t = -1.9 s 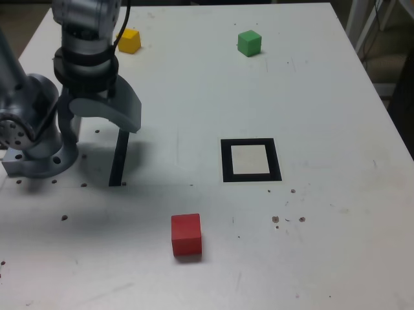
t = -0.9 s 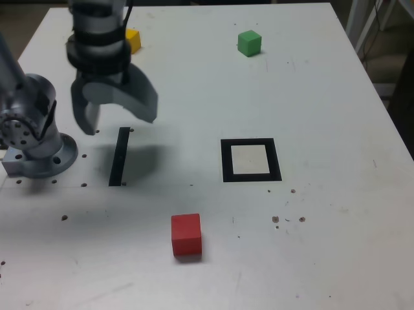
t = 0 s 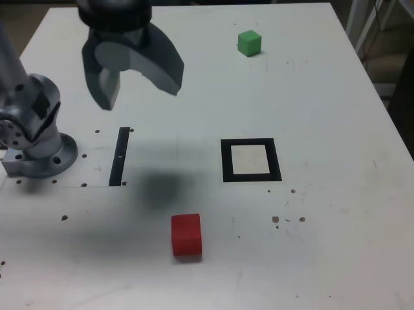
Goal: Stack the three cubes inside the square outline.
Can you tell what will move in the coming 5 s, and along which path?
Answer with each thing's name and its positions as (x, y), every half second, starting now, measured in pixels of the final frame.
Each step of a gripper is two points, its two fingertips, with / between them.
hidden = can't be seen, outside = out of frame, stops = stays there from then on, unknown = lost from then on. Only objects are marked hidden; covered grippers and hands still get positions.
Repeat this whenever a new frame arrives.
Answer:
red cube: (186, 234) (186, 234) (186, 234) (186, 234) (186, 234) (186, 234) (186, 234) (182, 237) (179, 231) (199, 198) (232, 157)
gripper: (178, 109)/(115, 100) (195, 151)/(124, 145) (204, 203)/(129, 198) (209, 237)/(139, 231) (207, 243)/(149, 239) (211, 249)/(159, 246) (207, 240)/(164, 237) (197, 244)/(165, 241) (190, 243)/(169, 241) (218, 188)/(197, 186) (250, 146)/(230, 145)

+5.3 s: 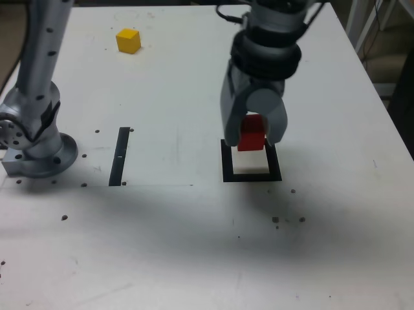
red cube: (251, 133) (248, 146) (248, 154) stops
gripper: (258, 141)/(239, 139) (254, 151)/(236, 148) (254, 162)/(237, 160) (264, 158)/(238, 155) (284, 160)/(234, 153) (283, 124)/(227, 118) (282, 56)/(226, 53) (283, 14)/(233, 17) (282, 15)/(239, 19) (273, 23)/(235, 27) (272, 27)/(236, 31)

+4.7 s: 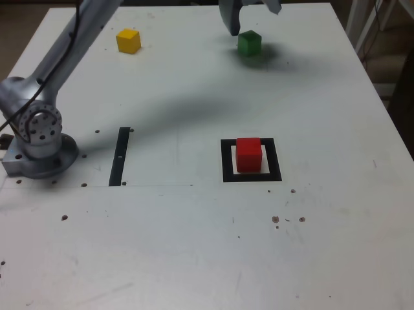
yellow cube: (129, 41) (129, 41) (129, 41) (129, 41) (129, 41) (129, 41) (129, 41) (129, 41) (131, 41) (137, 39) (153, 25)
gripper: (275, 23)/(237, 28) (258, 29)/(221, 30) (212, 12)/(169, 7) (179, 9)/(135, 4) (150, 28)/(108, 22) (143, 36)/(103, 30) (152, 45)/(112, 40) (144, 49)/(116, 46) (136, 49)/(125, 48) (139, 44)/(127, 43) (158, 32)/(145, 30)

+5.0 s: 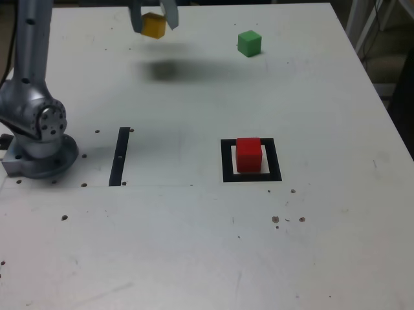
yellow cube: (153, 25) (186, 32) (216, 44) (236, 76) (250, 101) (253, 115) (254, 116) (250, 125) (251, 129) (251, 133) (252, 137)
gripper: (158, 32)/(145, 30) (187, 32)/(172, 31) (227, 46)/(210, 46) (253, 80)/(235, 79) (257, 109)/(238, 108) (260, 126)/(243, 127) (259, 122)/(243, 126) (255, 132)/(239, 136) (255, 134)/(240, 139) (260, 140)/(241, 146) (280, 135)/(238, 147)

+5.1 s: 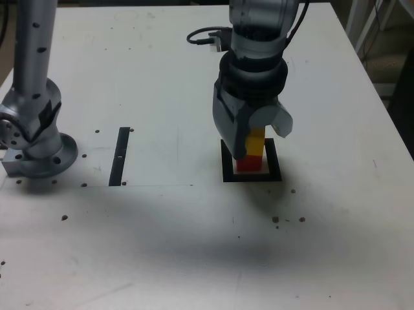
gripper: (285, 133)/(237, 147) (285, 109)/(229, 124) (255, 72)/(198, 75) (256, 26)/(204, 28) (278, 6)/(231, 13) (273, 17)/(235, 23) (265, 30)/(233, 36) (263, 40)/(239, 45) (263, 40)/(245, 44) (260, 46)/(249, 49) (261, 24)/(251, 26)

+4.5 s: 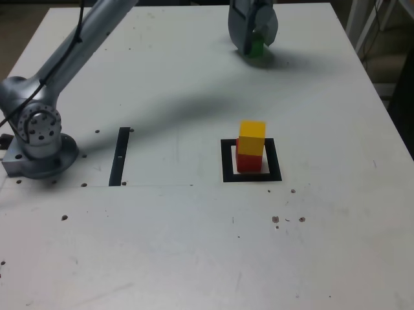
green cube: (253, 45) (249, 38) (245, 31) (245, 45) (246, 73) (247, 101) (248, 113) (250, 113) (250, 114) (250, 116) (251, 118)
gripper: (260, 46)/(249, 49) (261, 24)/(251, 26) (253, 31)/(240, 32) (250, 55)/(233, 55) (251, 99)/(234, 98) (257, 116)/(241, 115) (260, 118)/(243, 118) (262, 116)/(243, 115) (267, 122)/(243, 121) (299, 121)/(237, 118) (299, 125)/(236, 121)

